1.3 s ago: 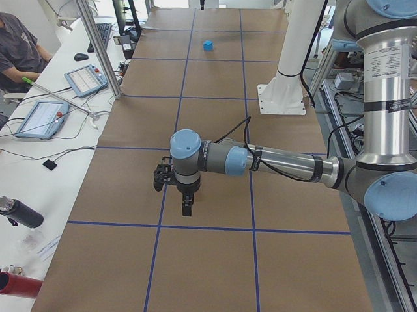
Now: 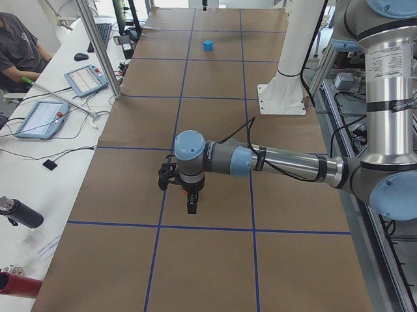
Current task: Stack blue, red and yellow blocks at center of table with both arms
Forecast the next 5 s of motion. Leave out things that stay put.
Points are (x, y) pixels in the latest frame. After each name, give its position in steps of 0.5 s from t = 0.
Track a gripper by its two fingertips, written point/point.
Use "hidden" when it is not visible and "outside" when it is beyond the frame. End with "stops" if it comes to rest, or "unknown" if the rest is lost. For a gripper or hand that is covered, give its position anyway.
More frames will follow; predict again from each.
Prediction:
blue block: (208, 45) (208, 45) (208, 45) (208, 45) (208, 45) (208, 45) (206, 46) (202, 46) (199, 54) (200, 68) (200, 82)
robot's right gripper: (206, 12)/(207, 8) (208, 23)/(211, 18) (213, 36)/(217, 31) (209, 43)/(214, 38) (208, 47)/(213, 41) (208, 49)/(213, 43) (209, 49)/(213, 45) (205, 49)/(208, 46) (198, 58)/(200, 54) (201, 74)/(203, 70) (202, 87)/(204, 83)

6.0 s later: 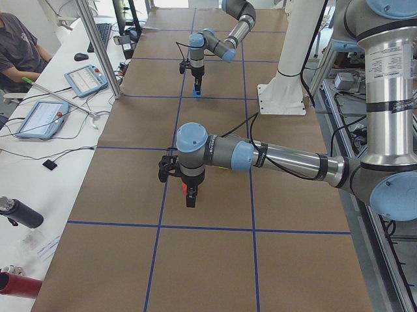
red block: (188, 188) (188, 188) (188, 188) (188, 188) (188, 188) (188, 188) (188, 188) (188, 188) (188, 187) (187, 174) (185, 144)
robot's left gripper: (192, 204)/(195, 183) (192, 204)/(195, 182) (192, 204)/(195, 182) (191, 203)/(194, 182) (191, 203)/(194, 182) (193, 197)/(193, 176) (192, 194)/(192, 176) (191, 192)/(190, 176) (191, 193)/(190, 177) (191, 190)/(190, 181) (184, 160)/(185, 151)
robot's right gripper: (199, 95)/(200, 90) (200, 97)/(201, 92) (201, 98)/(202, 93) (201, 98)/(202, 93) (201, 99)/(202, 91) (197, 88)/(199, 80) (199, 68)/(201, 62) (200, 66)/(202, 60) (200, 66)/(202, 60) (200, 66)/(202, 60) (200, 62)/(202, 56)

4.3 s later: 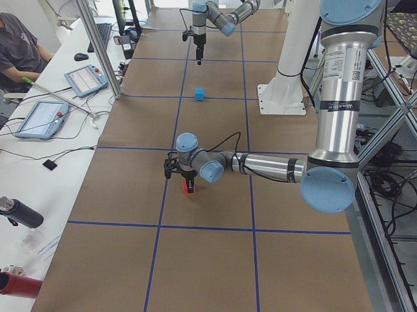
red block: (188, 187) (186, 157) (183, 128) (193, 102) (198, 89) stops
robot's left gripper: (191, 193)/(190, 179) (189, 179)/(189, 170) (184, 135)/(185, 126) (198, 103)/(199, 96) (198, 87)/(199, 82) (199, 88)/(199, 83) stops
robot's right gripper: (200, 66)/(202, 60) (200, 65)/(202, 59) (200, 56)/(201, 50) (199, 46)/(200, 39) (200, 41)/(201, 35) stops

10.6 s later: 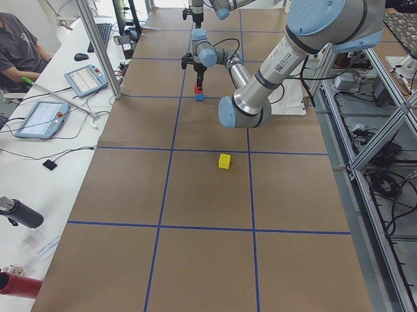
yellow block: (224, 161) (224, 161) (224, 161) (224, 161) (224, 161) (224, 161) (224, 159) (219, 137) (214, 115) (210, 99) (205, 91)
robot's left gripper: (200, 91)/(202, 81) (206, 97)/(209, 86) (212, 129)/(216, 117) (217, 157)/(221, 143) (217, 162)/(223, 149) (218, 167)/(223, 154) (221, 167)/(225, 155) (226, 163)/(229, 154) (221, 132)/(223, 124) (208, 95)/(209, 88) (200, 82)/(201, 76)

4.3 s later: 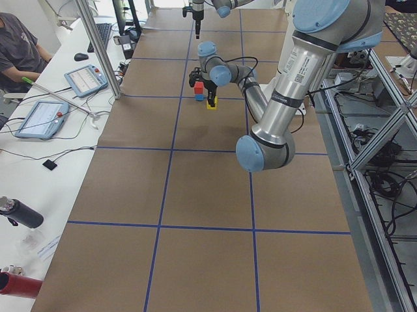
yellow block: (212, 103) (207, 95) (202, 86) (197, 79) stops
robot's left gripper: (213, 107)/(214, 100) (202, 86)/(203, 80) (199, 81)/(200, 76) (199, 82)/(200, 77) (199, 84)/(200, 78) (200, 84)/(201, 79) (200, 84)/(201, 79) (199, 84)/(200, 79) (199, 84)/(200, 79) (199, 85)/(200, 77) (199, 83)/(201, 74)

